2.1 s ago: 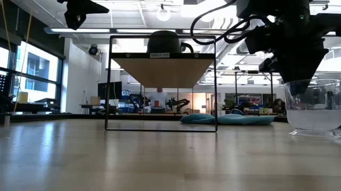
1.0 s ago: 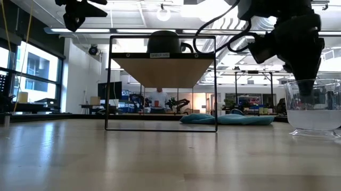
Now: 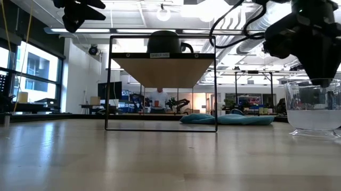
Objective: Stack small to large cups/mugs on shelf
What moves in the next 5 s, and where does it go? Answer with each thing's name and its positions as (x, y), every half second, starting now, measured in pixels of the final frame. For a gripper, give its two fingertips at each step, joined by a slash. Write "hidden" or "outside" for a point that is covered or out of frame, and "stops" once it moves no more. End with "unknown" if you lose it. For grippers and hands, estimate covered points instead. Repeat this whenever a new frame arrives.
clear glass mug: (316, 108) (316, 108) (316, 108) (316, 108) (316, 108) (316, 108) (315, 107) (315, 107) (315, 97) (306, 70) (282, 37)
robot's right gripper: (316, 86)/(324, 87) (317, 87)/(326, 88) (320, 86)/(329, 87) (316, 87)/(325, 88) (316, 87)/(325, 88) (316, 88)/(326, 88) (318, 92)/(329, 92) (327, 92)/(327, 92) (333, 90)/(334, 90) (315, 62)/(315, 62) (290, 30)/(290, 30)

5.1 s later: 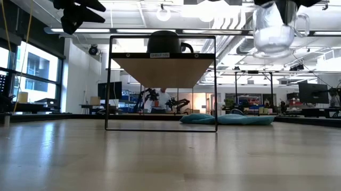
clear glass mug: (277, 30) (261, 21) (245, 14) (216, 8) (196, 9) (189, 14) (179, 13) (172, 14) (174, 21) (173, 21) (174, 25)
robot's left gripper: (105, 21)/(105, 11) (105, 21)/(105, 12) (104, 22)/(105, 13) (104, 23)/(104, 14) (101, 28)/(102, 19) (101, 29)/(102, 21) stops
robot's right gripper: (287, 25)/(287, 25) (271, 11)/(271, 11) (264, 17)/(264, 17) (226, 5)/(226, 5) (209, 11)/(209, 11) (206, 16)/(206, 16) (196, 16)/(196, 16) (186, 17)/(186, 17) (190, 20)/(190, 20) (189, 20)/(189, 20) (188, 26)/(188, 26)

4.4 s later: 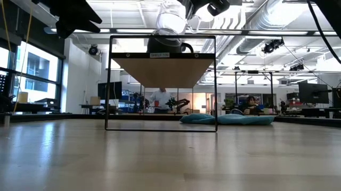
clear glass mug: (173, 21) (173, 25) (174, 27) (174, 27) (174, 27) (172, 30) (171, 33) stops
robot's left gripper: (100, 31)/(101, 24) (100, 31)/(102, 23) (100, 31)/(101, 23) (100, 33)/(101, 26) (95, 39)/(97, 33) (96, 38)/(98, 31) (98, 36)/(100, 28) stops
robot's right gripper: (189, 20)/(189, 20) (187, 26)/(187, 26) (188, 26)/(188, 26) (188, 24)/(188, 24) (189, 24)/(189, 24) (187, 26)/(187, 26) (186, 32)/(186, 32) stops

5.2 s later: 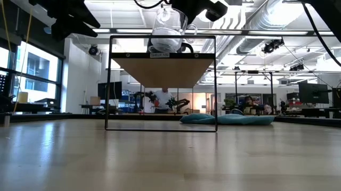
robot's right gripper: (185, 30)/(185, 30) (182, 28)/(185, 30) (180, 28)/(183, 30) (177, 28)/(180, 30) (176, 29)/(179, 31) (176, 30)/(179, 31) (175, 29)/(180, 32) (175, 29)/(180, 33) (177, 30)/(181, 34) (176, 30)/(181, 33) (176, 17)/(180, 21)

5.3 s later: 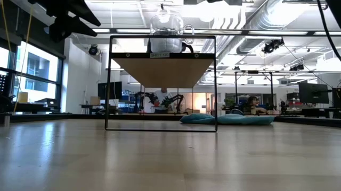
robot's left gripper: (97, 35)/(100, 26) (101, 30)/(103, 20) (108, 16)/(109, 5) (111, 8)/outside outside outside outside outside outside outside outside
robot's right gripper: outside/(185, 1) outside outside outside outside outside outside outside outside outside outside

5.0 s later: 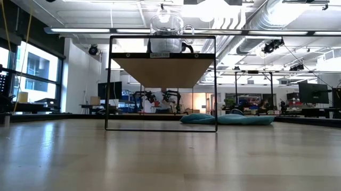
robot's right gripper: outside outside outside outside outside outside outside outside (270, 7)/(267, 13) (267, 14)/(265, 19) (271, 5)/(269, 10)

